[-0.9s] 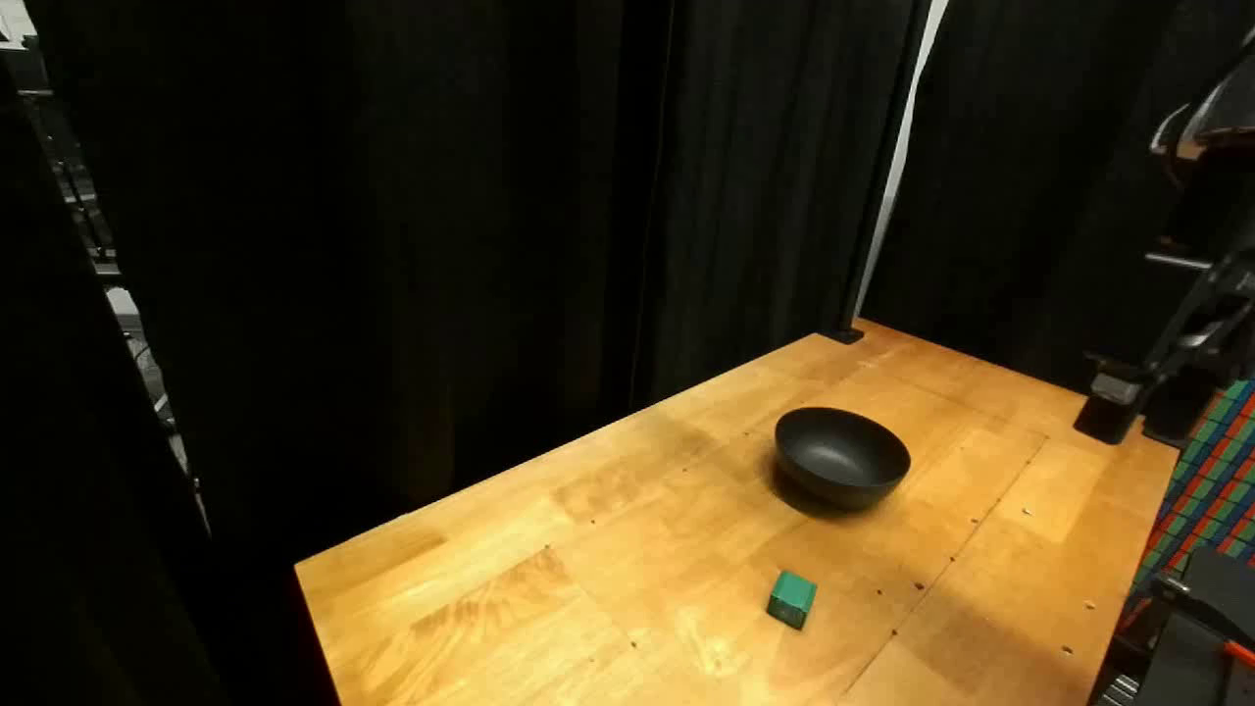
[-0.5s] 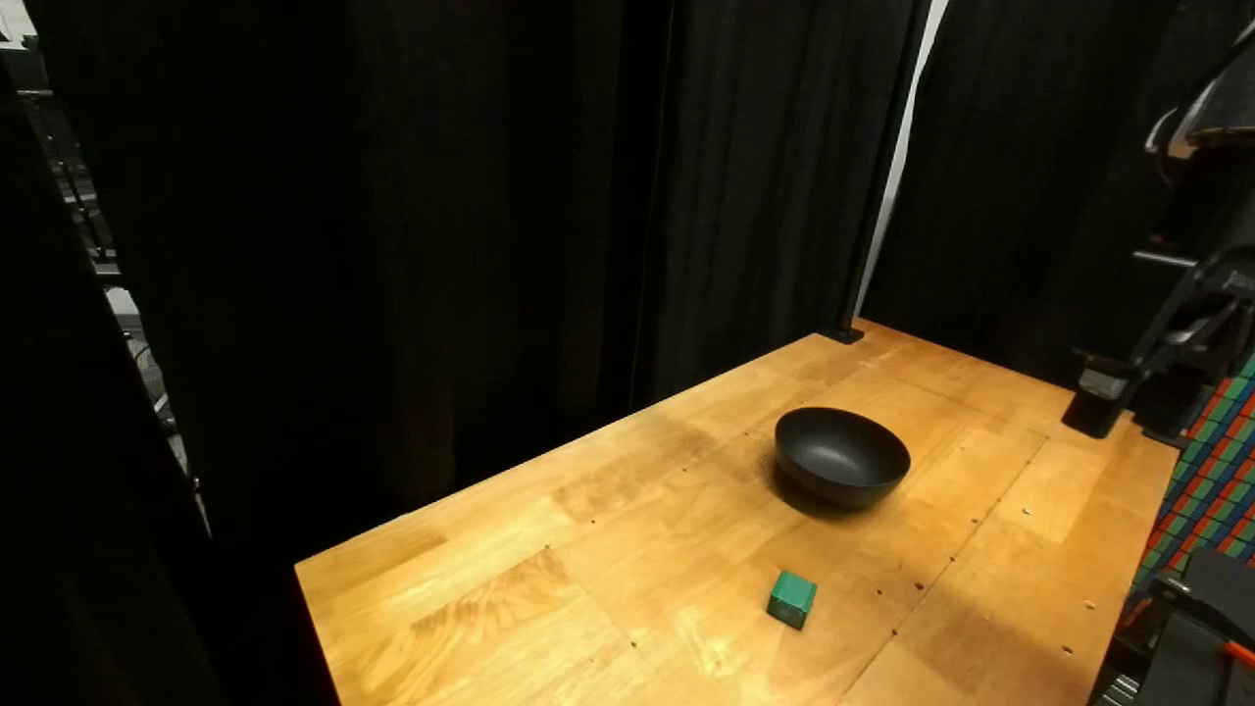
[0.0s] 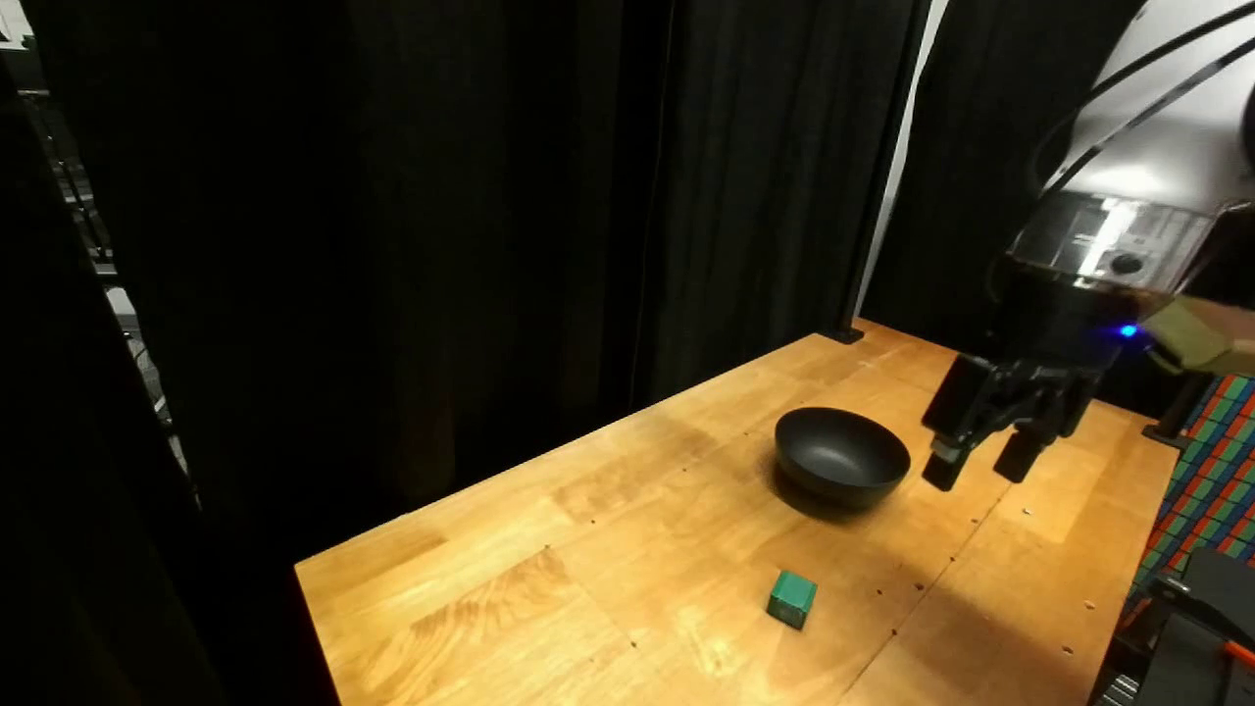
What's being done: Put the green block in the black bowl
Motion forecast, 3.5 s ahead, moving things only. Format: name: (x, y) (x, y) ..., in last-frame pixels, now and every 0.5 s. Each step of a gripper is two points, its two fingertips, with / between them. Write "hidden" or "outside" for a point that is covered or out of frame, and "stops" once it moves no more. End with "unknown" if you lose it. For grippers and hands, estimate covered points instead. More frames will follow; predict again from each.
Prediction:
green block: (790, 598) (790, 598) (790, 598) (793, 598) (801, 598) (807, 562) (811, 519) (816, 481)
gripper: (1002, 478)/(936, 487) (889, 556)/(831, 579) (810, 601)/(760, 635) (792, 601)/(757, 622) (810, 596)/(766, 618) (812, 572)/(780, 584) (807, 468)/(775, 477) (837, 418)/(806, 425)

